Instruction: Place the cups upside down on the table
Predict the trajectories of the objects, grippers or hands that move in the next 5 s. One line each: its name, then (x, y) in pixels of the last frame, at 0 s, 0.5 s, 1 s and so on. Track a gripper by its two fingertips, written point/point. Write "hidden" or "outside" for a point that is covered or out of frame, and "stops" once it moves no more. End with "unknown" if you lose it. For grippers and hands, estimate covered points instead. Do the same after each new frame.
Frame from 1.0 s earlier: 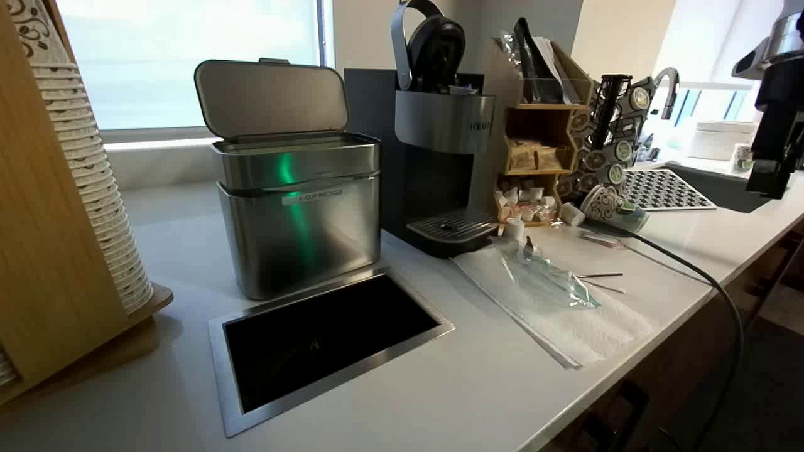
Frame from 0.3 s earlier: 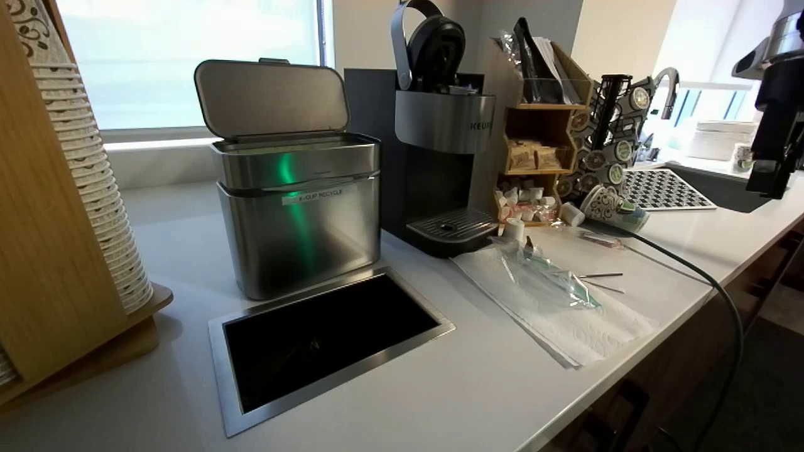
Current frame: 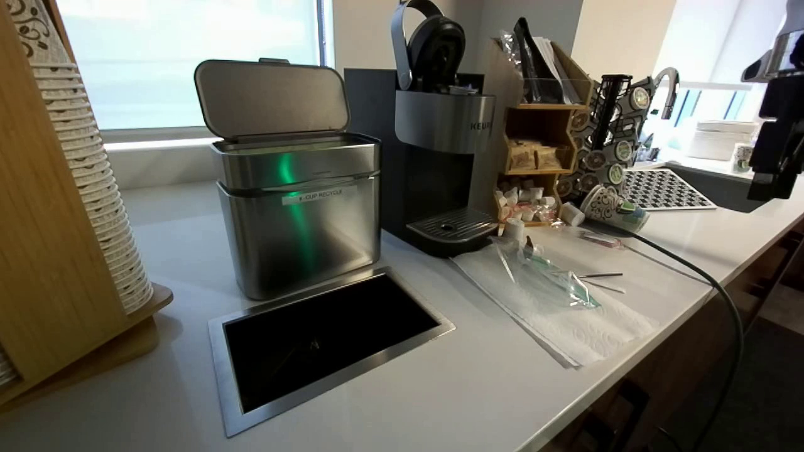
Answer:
patterned paper cup: (612, 208) (612, 208) (612, 208) (612, 208) (612, 208) (612, 208) (612, 208) (611, 209) (616, 210) (639, 211) (657, 211)
gripper: (777, 198)/(758, 202) (776, 206)/(751, 216) (747, 204)/(720, 212) (716, 204)/(686, 211) (700, 205)/(679, 211) (680, 207)/(667, 215) (656, 213)/(641, 223) (644, 218)/(634, 225) (646, 219)/(635, 225) (681, 218)/(669, 226) (701, 219)/(690, 226)

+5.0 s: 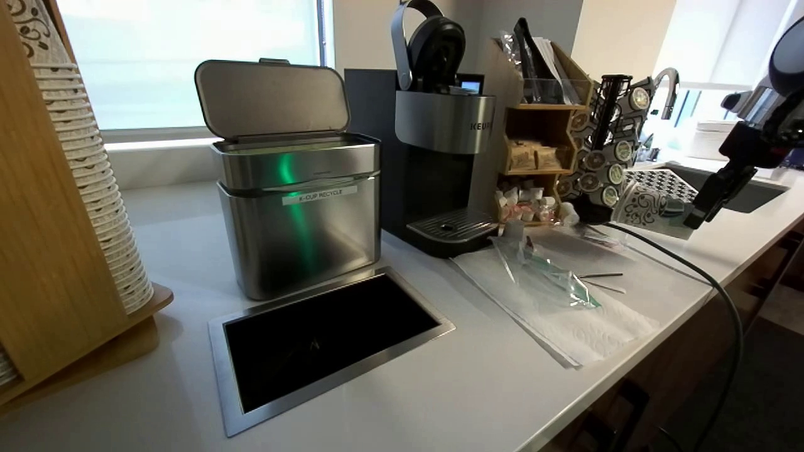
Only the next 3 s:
patterned paper cup: (657, 211) (679, 199) (715, 190) (690, 216) (654, 227) (630, 212) (618, 231)
gripper: (701, 219)/(690, 226) (725, 206)/(722, 214) (775, 163)/(783, 179) (720, 203)/(738, 221) (674, 191)/(696, 208) (643, 169)/(668, 186) (631, 168)/(666, 194)

